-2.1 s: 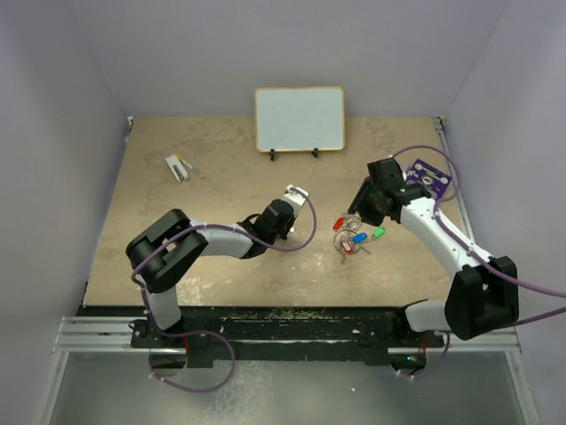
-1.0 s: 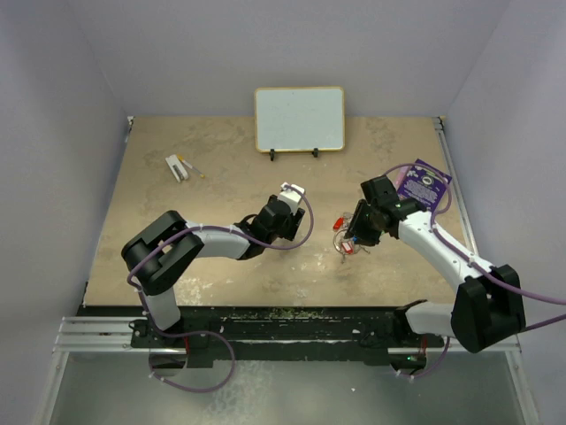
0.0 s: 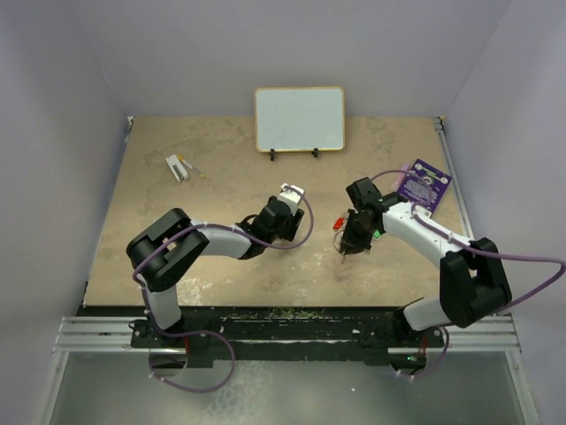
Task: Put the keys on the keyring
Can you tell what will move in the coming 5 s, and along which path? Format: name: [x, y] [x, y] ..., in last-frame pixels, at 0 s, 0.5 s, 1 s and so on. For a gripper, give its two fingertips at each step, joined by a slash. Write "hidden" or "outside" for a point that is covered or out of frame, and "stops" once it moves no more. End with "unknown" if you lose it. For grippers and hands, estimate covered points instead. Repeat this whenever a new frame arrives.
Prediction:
robot's left gripper: [281, 216]/[296, 224] [281, 216]/[296, 224] [283, 217]/[297, 225] [277, 212]/[293, 218] [275, 205]/[294, 213] [269, 203]/[292, 213] [268, 206]/[285, 213] [278, 212]/[278, 212] [294, 205]/[294, 205] [275, 213]/[281, 214] [271, 210]/[281, 210]

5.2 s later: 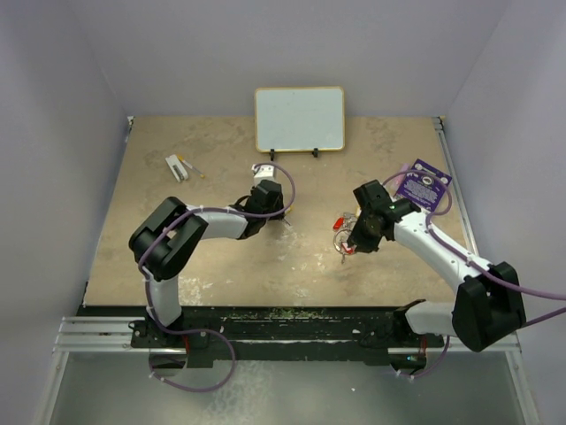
key with yellow tag: [287, 214] [288, 216] [290, 217] [292, 217] [294, 217] [294, 219] [294, 220] [291, 220] [285, 218] [275, 208] [254, 171]
robot's left gripper: [274, 206]/[283, 206] [280, 212]/[289, 211] [281, 210]/[286, 210] [282, 209]/[285, 209] [288, 211]/[288, 211] [290, 208]/[290, 208] [291, 206]/[292, 207] [290, 208]/[293, 208] [291, 210]/[291, 210] [279, 197]/[279, 197] [258, 161]/[258, 161]

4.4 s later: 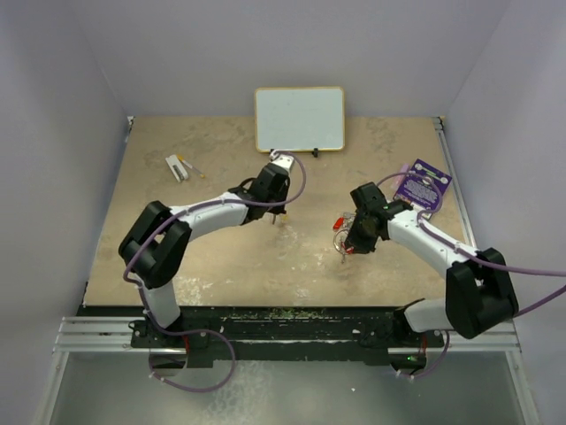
keyring with colorful tagged keys: [354, 236] [351, 234] [342, 230] [324, 222] [308, 210] [307, 208] [309, 213] [321, 241] [329, 253] stops
key with yellow tag: [279, 217] [259, 180] [247, 163] [243, 157] [239, 154] [235, 153] [228, 148] [243, 144] [253, 144] [254, 144] [249, 143]
robot's left gripper: [281, 203]/[281, 203] [263, 164]/[263, 164] [248, 154]/[248, 154] [242, 145]/[242, 145] [238, 142]/[238, 142] [233, 141]/[233, 141] [225, 135]/[225, 135] [245, 132]/[245, 132] [256, 133]/[256, 133] [257, 135]/[257, 135] [245, 128]/[245, 128]
robot's right gripper: [347, 247]/[352, 250] [342, 250]/[347, 252] [337, 249]/[337, 249] [304, 223]/[304, 223] [288, 211]/[291, 213] [283, 176]/[287, 178] [301, 199]/[304, 200] [319, 227]/[321, 228] [334, 209]/[337, 210] [308, 140]/[324, 136] [303, 205]/[313, 196]

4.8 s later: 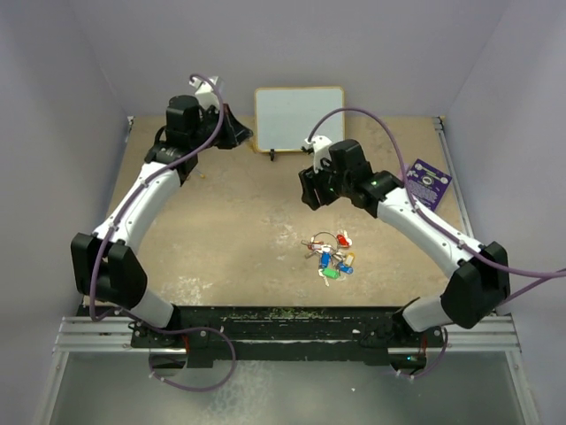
keyring with colorful tagged keys: [331, 254] [331, 254] [331, 254] [331, 254] [331, 254] [332, 254] [332, 254] [326, 250] [319, 246] [321, 247] [323, 251]
key with yellow tag: [251, 143] [246, 143] [241, 143] stops
robot's right gripper: [303, 198]/[316, 189] [309, 225]/[315, 217] [303, 234]/[307, 228] [302, 238]/[306, 232] [304, 242]/[307, 237] [306, 244]/[308, 240] [309, 242]/[310, 242] [297, 221]/[297, 221] [297, 223]/[298, 222] [300, 226]/[301, 226] [307, 230]/[307, 230]

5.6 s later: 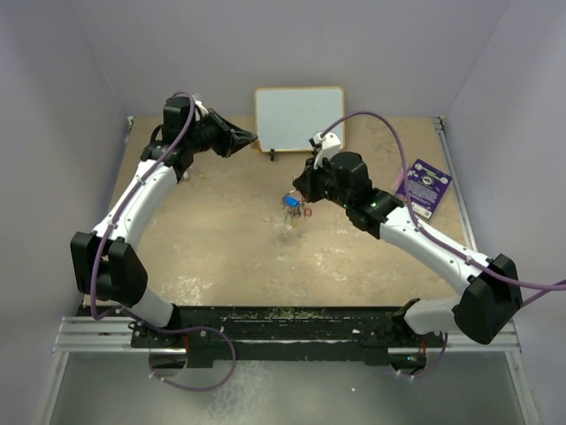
keyring with colorful tagged keys: [295, 204] [270, 186] [274, 192] [270, 187] [270, 186] [268, 181] [266, 180] [265, 179] [264, 177] [266, 187] [268, 193]
key with yellow tag: [256, 145] [264, 150] [267, 155] [268, 154] [269, 153] [271, 151] [270, 151] [270, 150] [270, 150] [271, 151] [271, 162]
robot's left gripper: [257, 137]/[257, 137] [264, 143]/[264, 143] [268, 147]/[268, 147] [270, 149]/[270, 149] [273, 144]/[273, 144] stops
robot's right gripper: [295, 182]/[295, 182] [277, 164]/[277, 164] [272, 155]/[272, 155] [272, 149]/[272, 149] [269, 150]/[269, 150] [270, 148]/[270, 148] [270, 148]/[270, 148] [268, 150]/[268, 150] [268, 150]/[268, 150] [266, 154]/[266, 154] [266, 158]/[266, 158]

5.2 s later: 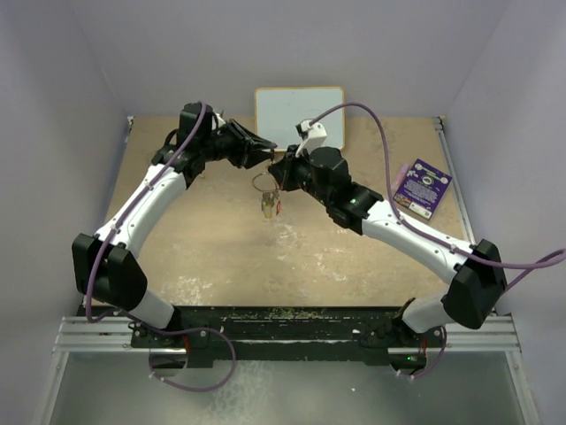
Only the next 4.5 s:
keyring with colorful tagged keys: [268, 195] [297, 231] [300, 238] [295, 241] stops
key with yellow tag: [272, 166] [301, 214] [291, 219] [268, 220] [263, 220] stops
robot's left gripper: [273, 154]/[276, 146] [249, 183]/[259, 172] [225, 175]/[239, 164] [193, 158]/[219, 145] [173, 151]/[203, 143] stops
robot's right gripper: [270, 167]/[270, 167] [300, 203]/[300, 203] [283, 214]/[283, 214] [262, 195]/[289, 192] [301, 171]/[334, 170] [310, 173]/[344, 173] [307, 171]/[341, 169] [307, 175]/[340, 173] stops

